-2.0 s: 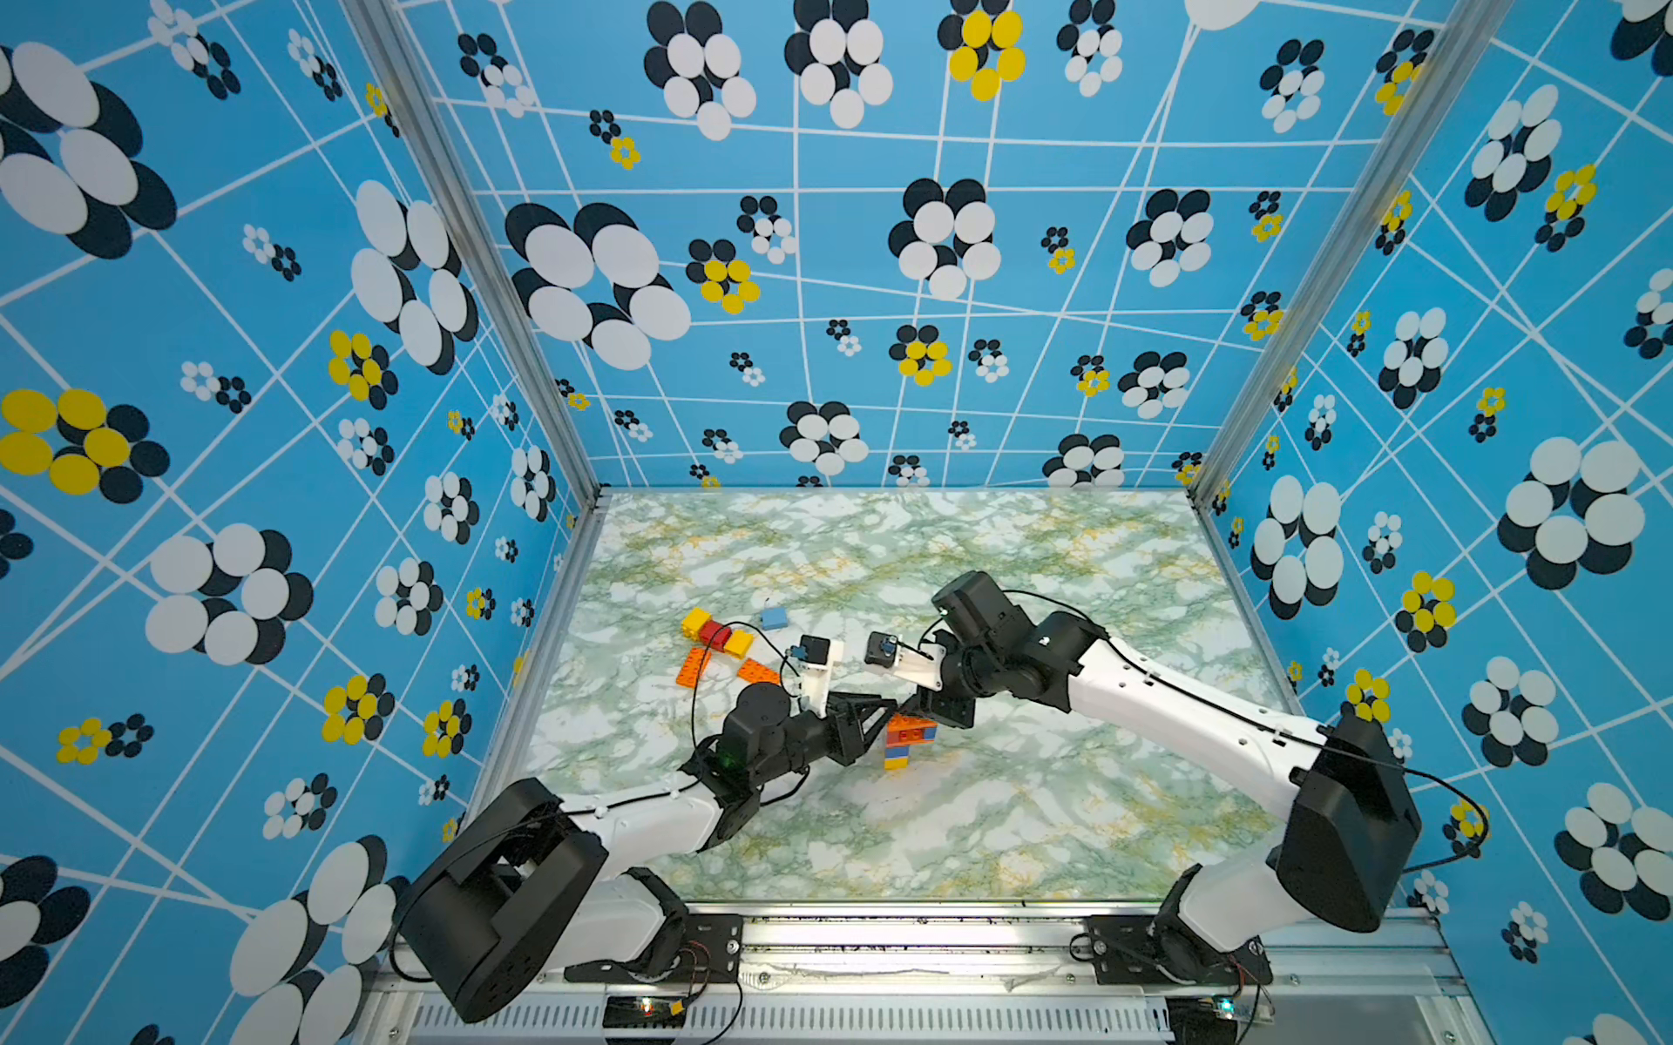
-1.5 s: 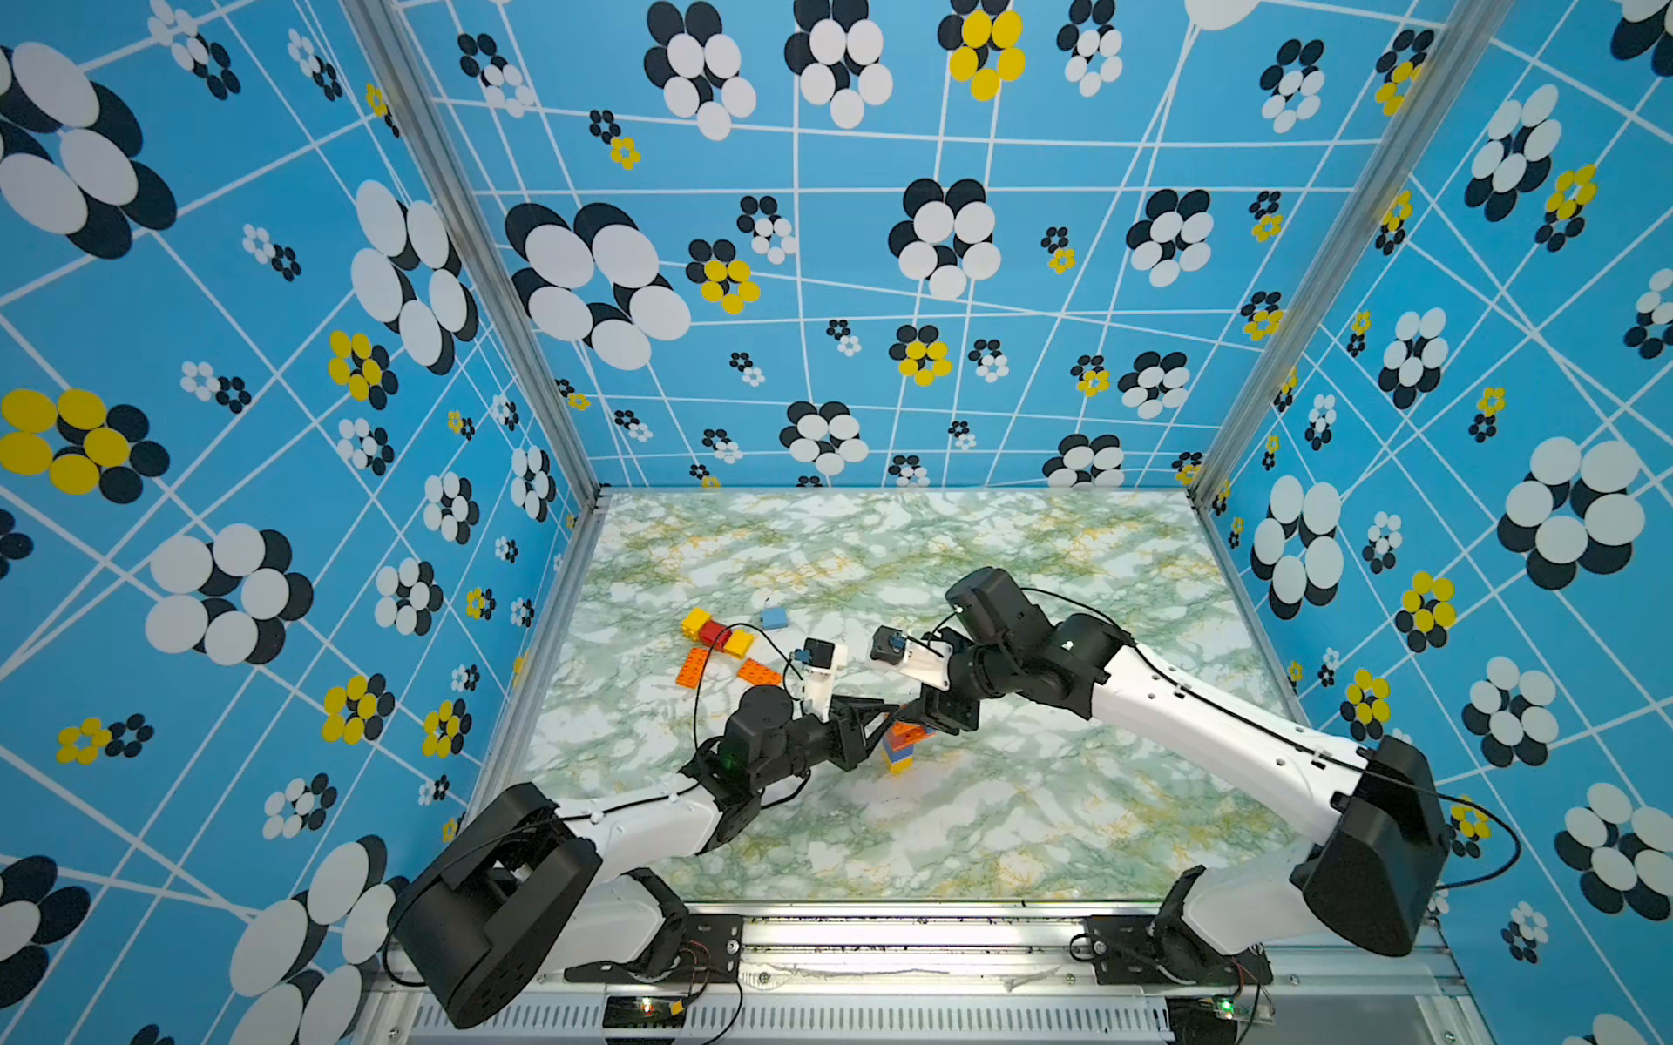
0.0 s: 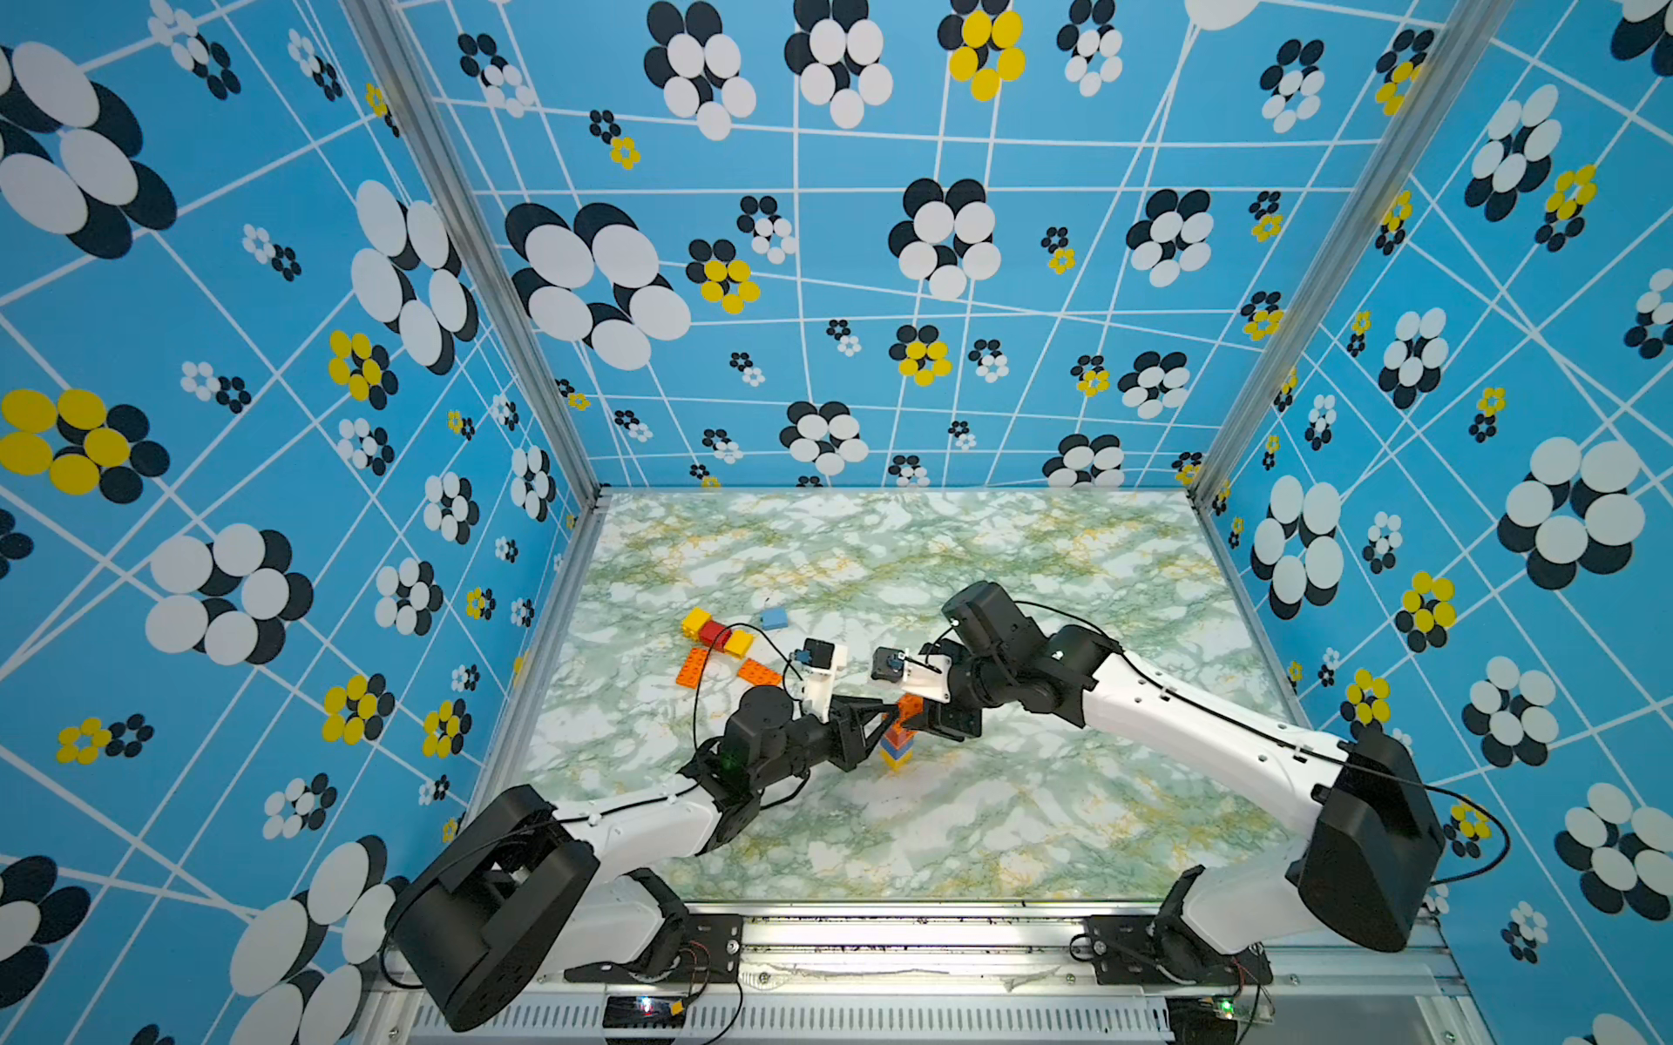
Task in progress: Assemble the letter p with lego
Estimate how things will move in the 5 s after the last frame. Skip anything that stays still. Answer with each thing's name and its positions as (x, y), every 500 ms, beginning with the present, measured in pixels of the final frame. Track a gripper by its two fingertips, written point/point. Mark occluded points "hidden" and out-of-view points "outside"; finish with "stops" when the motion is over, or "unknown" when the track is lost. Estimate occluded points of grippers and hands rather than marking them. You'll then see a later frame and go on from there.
multicolored P-shaped lego assembly: (902, 729) (902, 727) (902, 726) (902, 726) (904, 729) (907, 731) (907, 737) (896, 730) (886, 714) stops
robot's left gripper: (882, 707)/(897, 713) (883, 707)/(898, 714) (881, 707)/(897, 715) (882, 706)/(898, 714) (881, 707)/(898, 715) (877, 705)/(898, 714) (870, 700)/(896, 710) (830, 703)/(868, 715) (809, 703)/(849, 728) (826, 715)/(862, 746) (840, 718)/(869, 745)
robot's right gripper: (904, 725)/(907, 680) (918, 734)/(916, 687) (917, 730)/(910, 682) (913, 733)/(905, 688) (918, 734)/(911, 697) (921, 733)/(917, 703) (923, 737)/(921, 713) (914, 734)/(915, 713) (902, 710)/(911, 695) stops

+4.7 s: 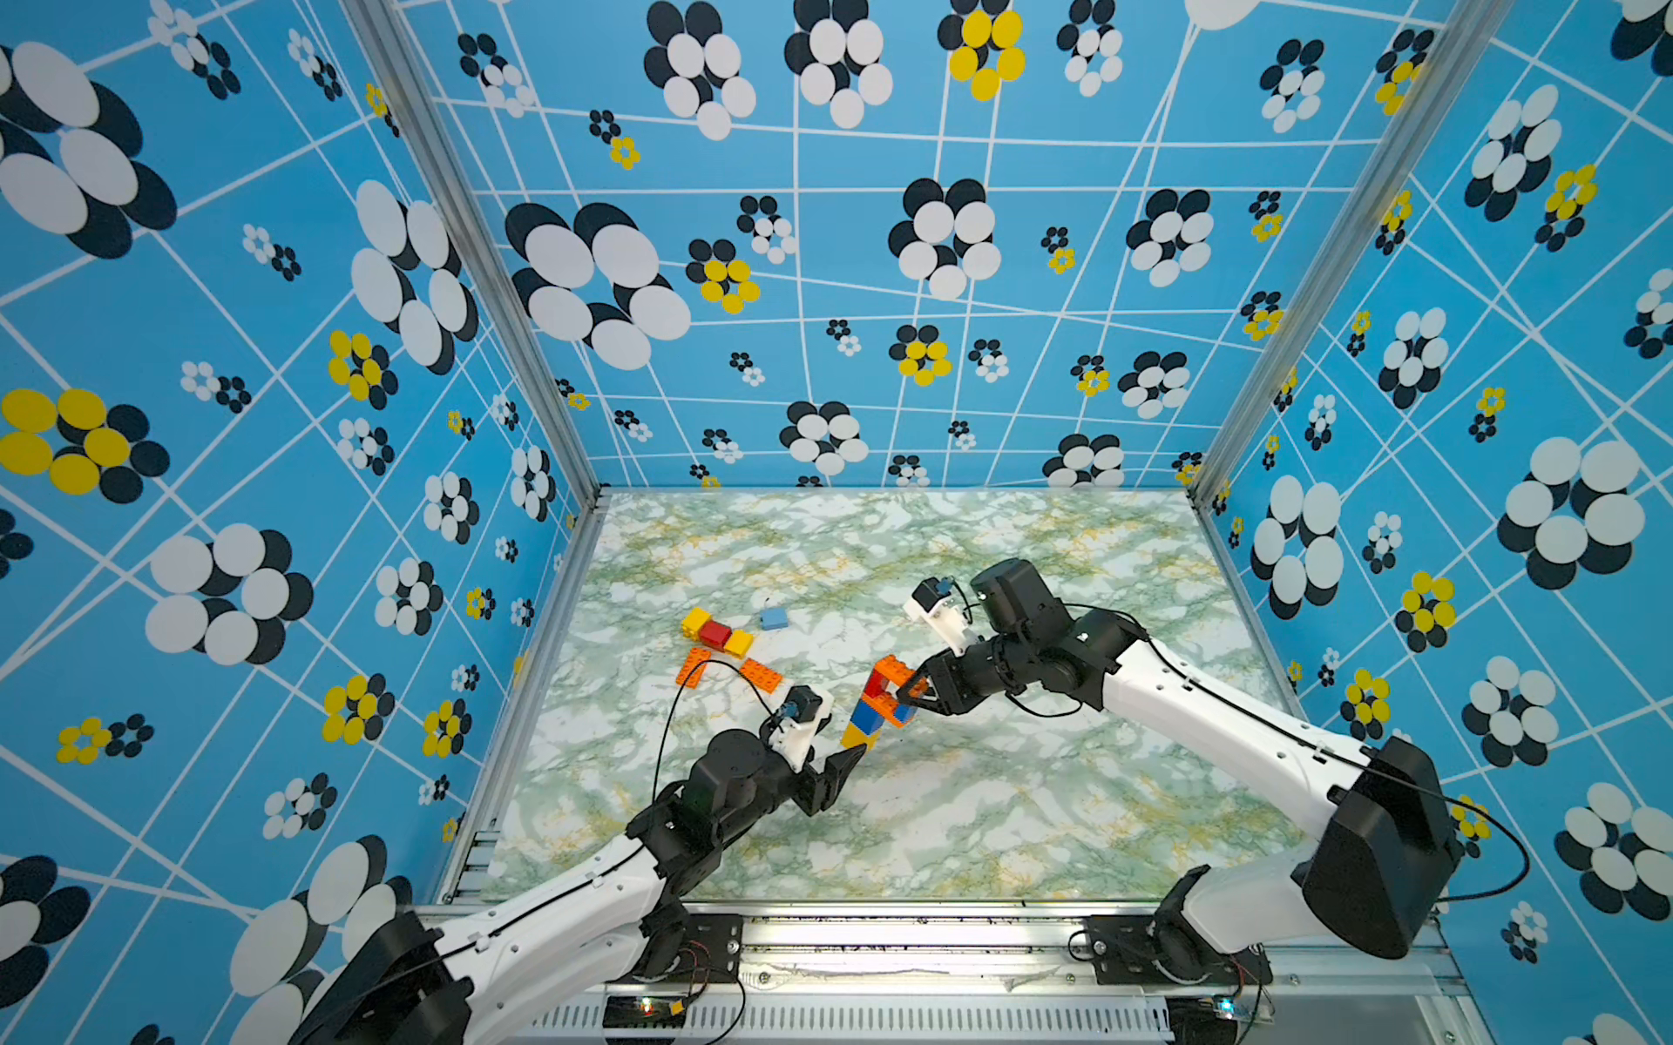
multicolored P-shaped lego assembly: (884, 700) (879, 704) (876, 705) (876, 705) (876, 703) (898, 668) (889, 619) (873, 590) stops
robot's left gripper: (832, 718)/(865, 748) (844, 716)/(871, 741) (853, 718)/(872, 735) (857, 718)/(874, 733) (858, 715)/(875, 730) (865, 696)/(884, 709) (878, 627)/(898, 631) (858, 588)/(878, 587) (855, 594)/(876, 594) (835, 603)/(877, 605) (733, 625)/(780, 621)
robot's right gripper: (899, 697)/(912, 689) (891, 707)/(903, 699) (888, 706)/(902, 697) (888, 704)/(903, 695) (884, 705)/(906, 691) (920, 670)/(955, 653) (1047, 663)/(1091, 654) (1047, 709)/(1087, 702) (1040, 717)/(1080, 708) (1034, 715)/(1075, 707) (1026, 707)/(1068, 700)

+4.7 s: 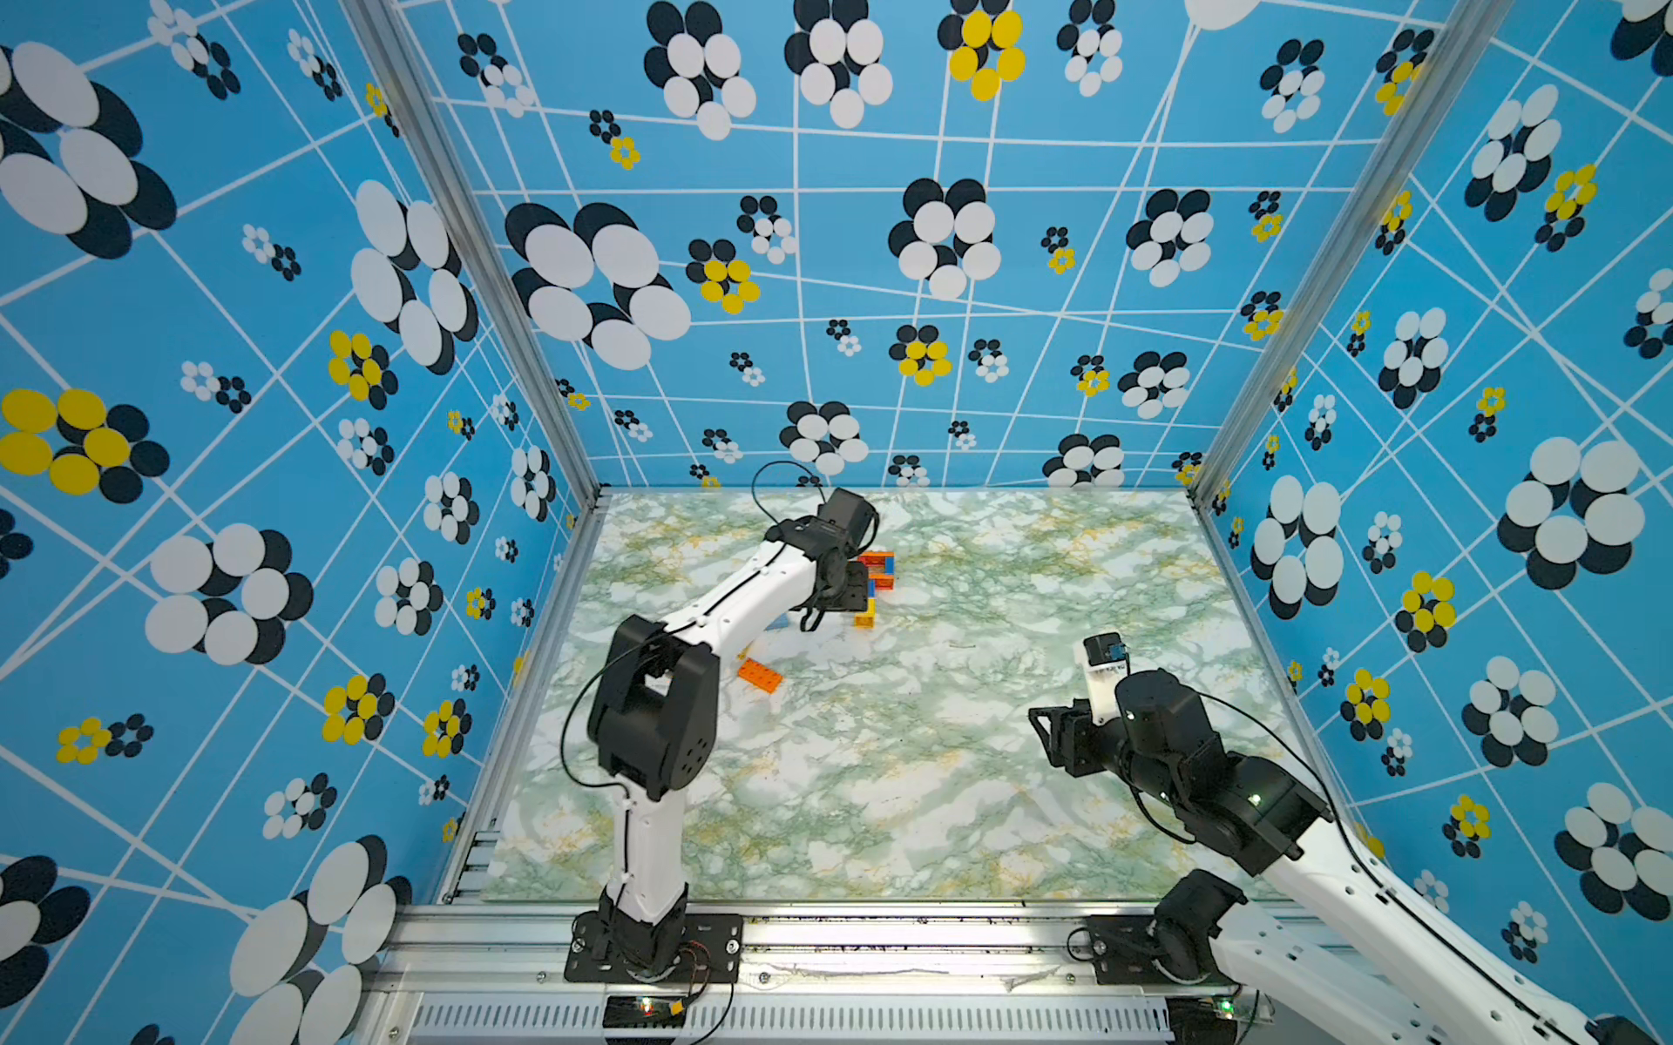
long orange lego brick: (758, 674) (758, 674) (760, 676) (795, 688) (834, 705) hidden hidden (912, 752) stops
robot's left gripper: (808, 596)/(853, 597) (716, 648)/(763, 642) (740, 663)/(785, 655) (774, 675)/(812, 672) (842, 708)/(877, 709) (877, 739)/(917, 737) (885, 749)/(928, 747) (852, 734)/(897, 731) (731, 670)/(772, 661) (730, 647)/(770, 641) (761, 650)/(798, 647)
robot's right gripper: (1032, 714)/(1074, 706) (1023, 708)/(1066, 700) (1018, 704)/(1060, 696) (1017, 704)/(1059, 696) (1015, 706)/(1057, 698) (1003, 712)/(1044, 704) stops

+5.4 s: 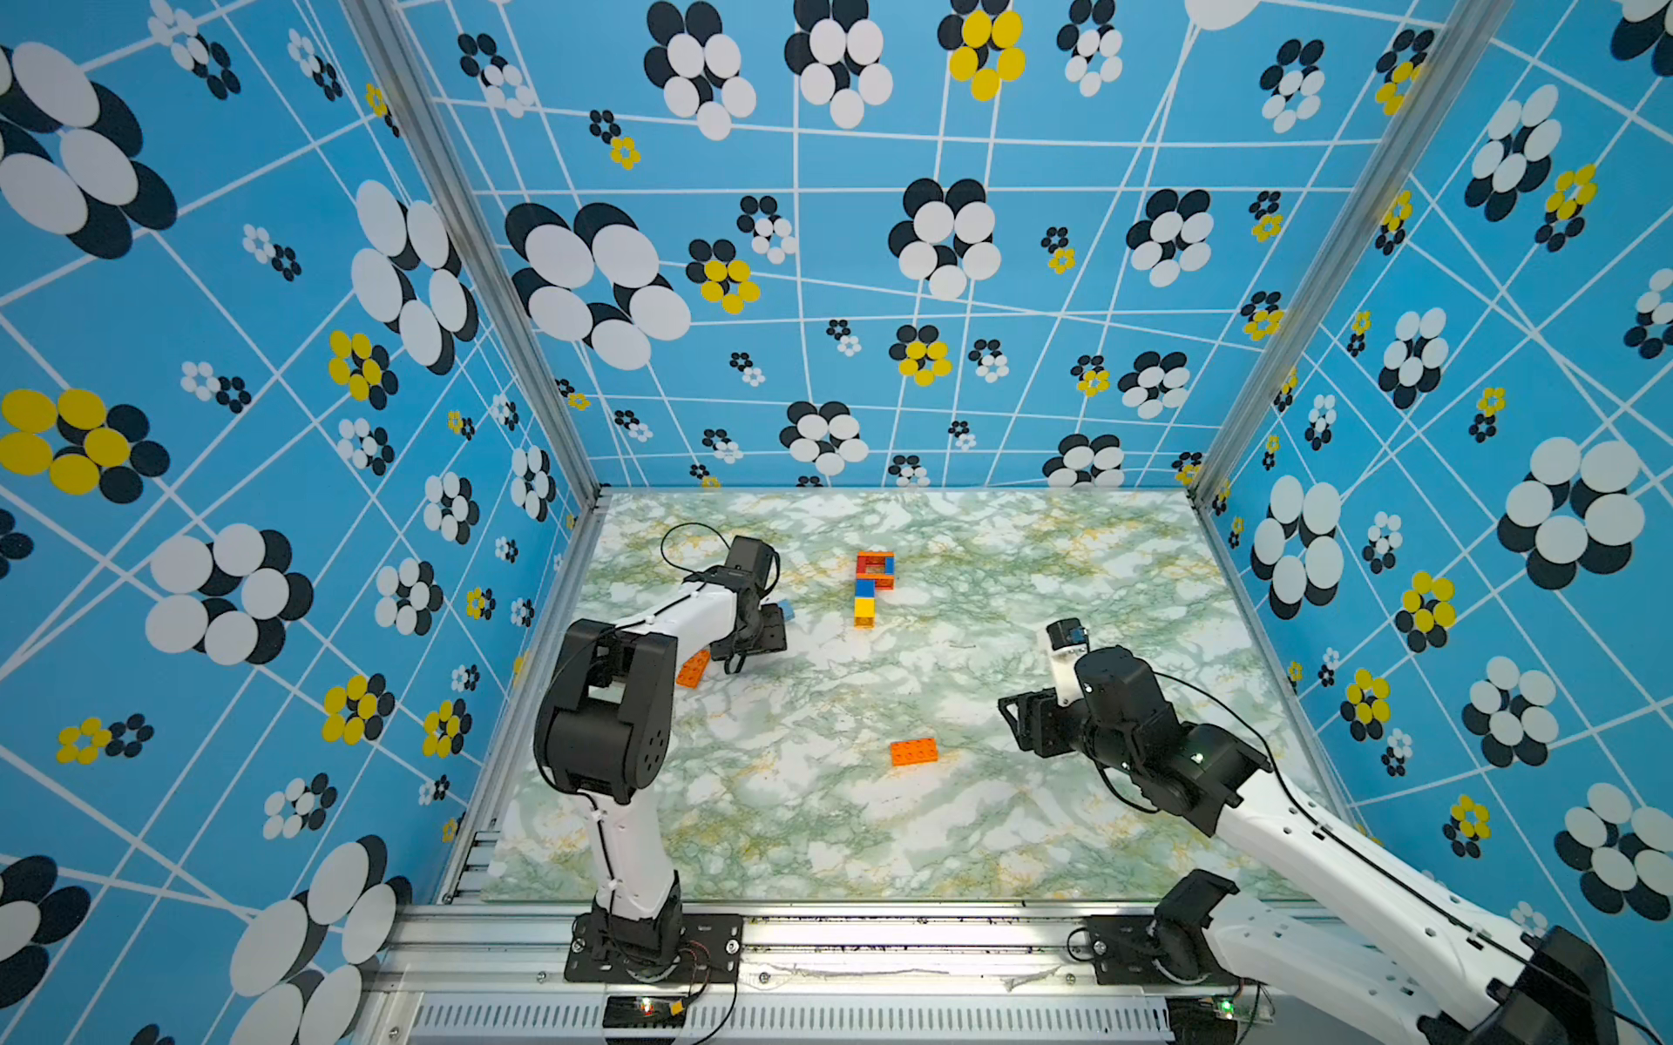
small yellow lego brick: hidden hidden hidden (868, 698) (885, 711) (904, 731) (915, 730) (933, 737) hidden hidden hidden
robot's left gripper: (735, 647)/(775, 641) (746, 640)/(777, 637) (758, 649)/(778, 647) (816, 676)/(836, 681) (881, 720)/(896, 737) (902, 725)/(915, 743) (904, 728)/(917, 749) (824, 671)/(871, 699) (776, 676)/(831, 681) stops
robot's right gripper: (1001, 704)/(1043, 695) (1002, 703)/(1044, 694) (1000, 704)/(1042, 696) (978, 705)/(1016, 702) (936, 713)/(965, 715) (909, 722)/(930, 724) (910, 723)/(918, 723) (938, 711)/(947, 711) (936, 734)/(946, 733) stops

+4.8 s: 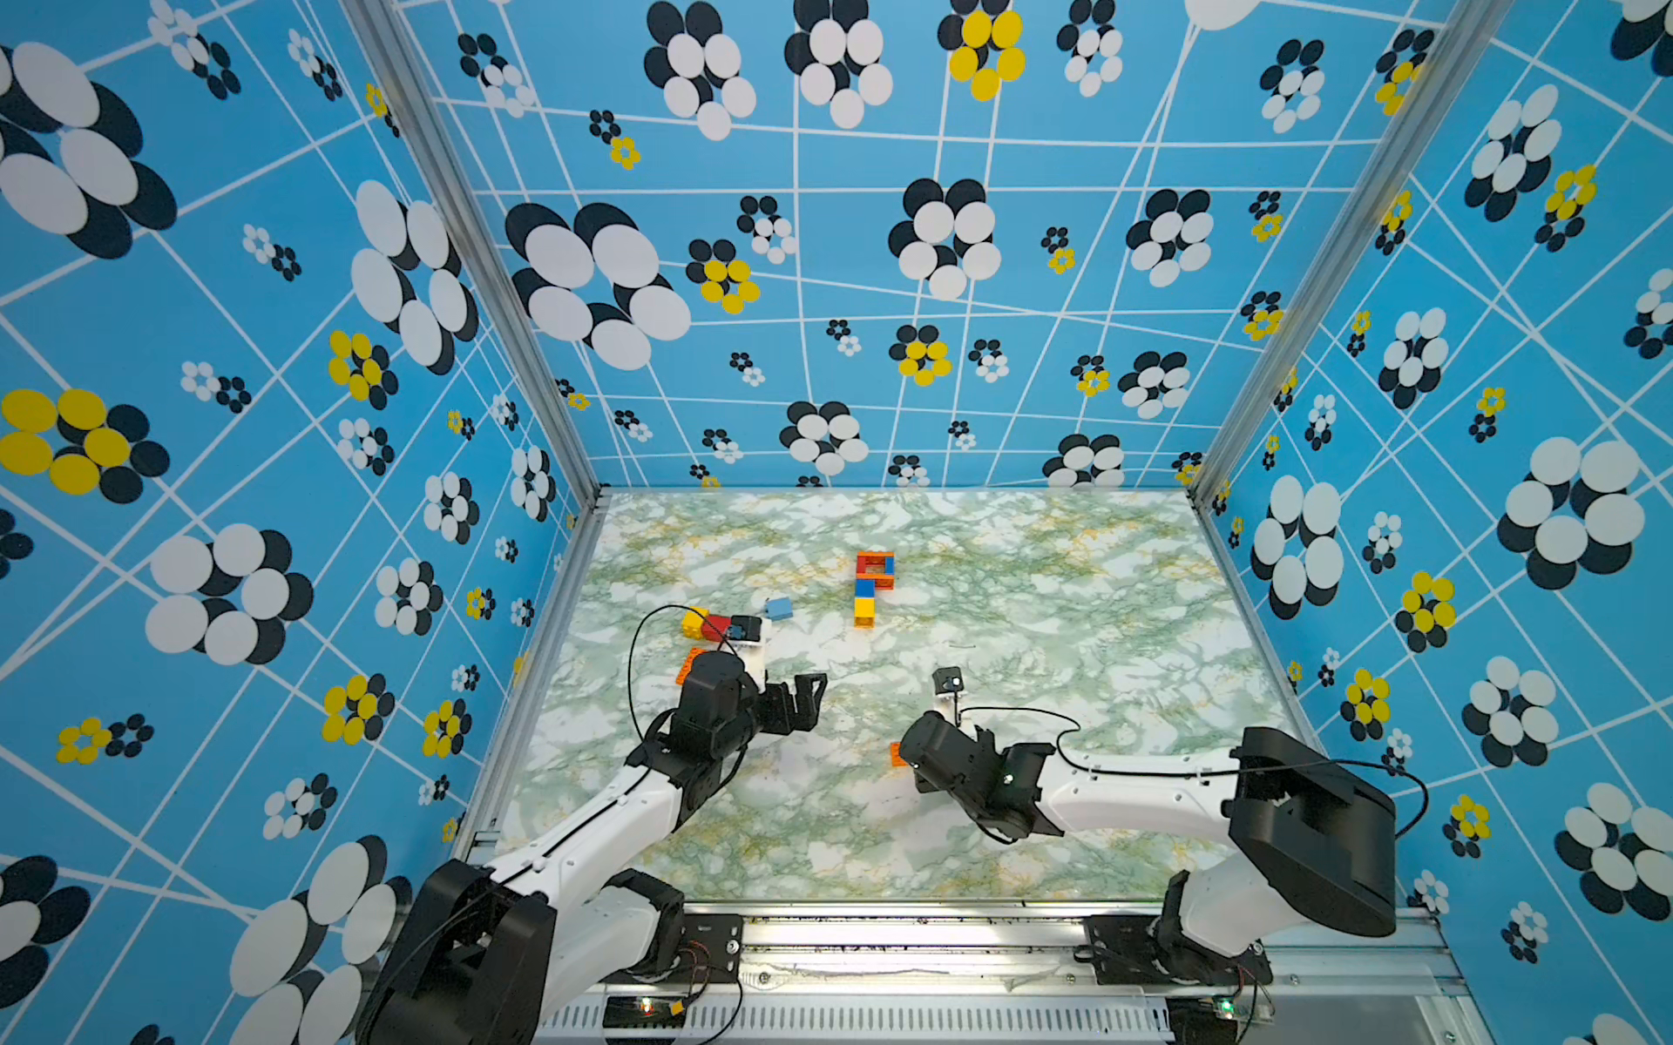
robot's left gripper: (768, 674)/(824, 679) (756, 669)/(814, 673) (750, 671)/(809, 674) (748, 672)/(806, 671) (738, 673)/(798, 673) (752, 647)/(812, 641) (758, 615)/(811, 608) (763, 618)/(797, 614) (770, 616)/(795, 613) (774, 640)/(799, 641) (818, 690)/(844, 698)
robot's right gripper: (928, 736)/(937, 735) (924, 741)/(933, 740) (911, 731)/(920, 729) (908, 730)/(918, 729) (908, 728)/(918, 727) (951, 743)/(963, 743) (960, 741)/(992, 737) (990, 757)/(1022, 752) (990, 758)/(1023, 752) (996, 748)/(1031, 745) (981, 752)/(1016, 749)

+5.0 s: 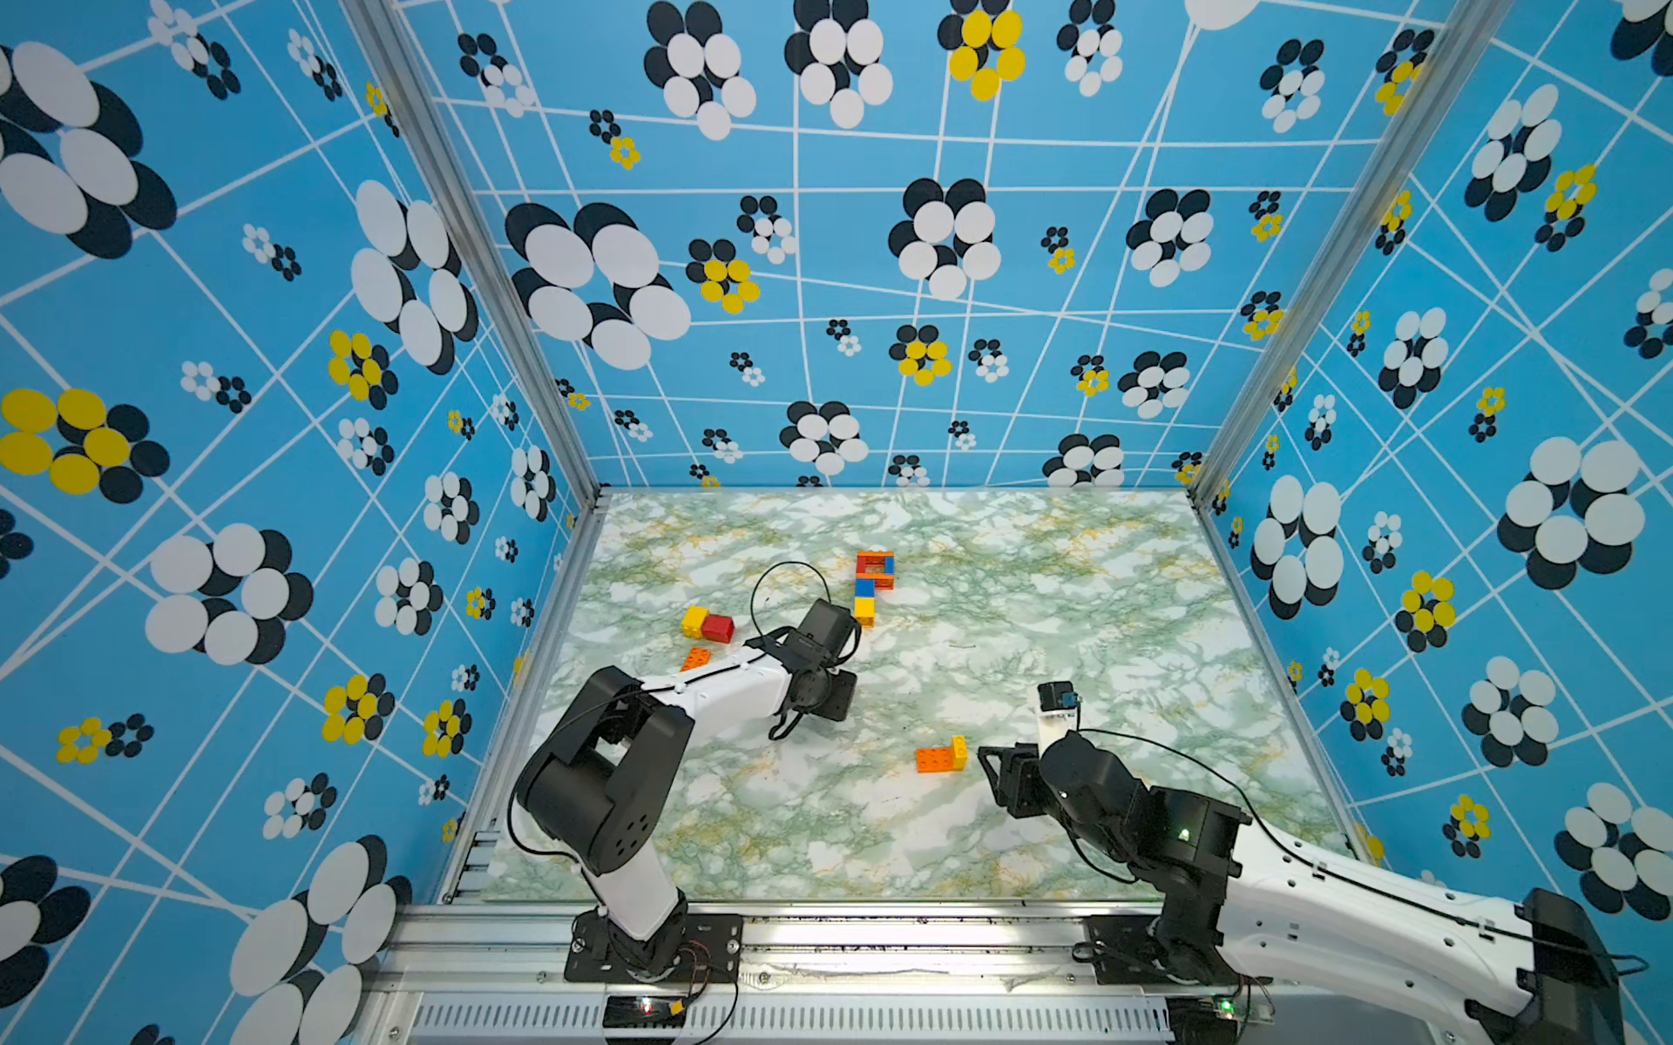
light blue lego brick: hidden hidden hidden hidden hidden (933, 794) (937, 783) (943, 764) (949, 745) (938, 728) (931, 718)
robot's left gripper: (818, 690)/(844, 698) (822, 705)/(857, 719) (832, 700)/(857, 711) (866, 710)/(888, 731) (910, 735)/(923, 767) (932, 765)/(939, 801) (936, 764)/(942, 801) (883, 713)/(916, 780) (824, 695)/(871, 723) (896, 730)/(929, 771) (915, 723)/(942, 758)
robot's right gripper: (981, 752)/(1016, 749) (982, 751)/(1016, 748) (983, 748)/(1017, 746) (976, 745)/(1007, 743) (947, 768)/(971, 763) (933, 774)/(951, 772) (929, 774)/(937, 774) (938, 750)/(945, 750) (941, 742)/(950, 740) (933, 719)/(940, 719) (925, 722)/(931, 722)

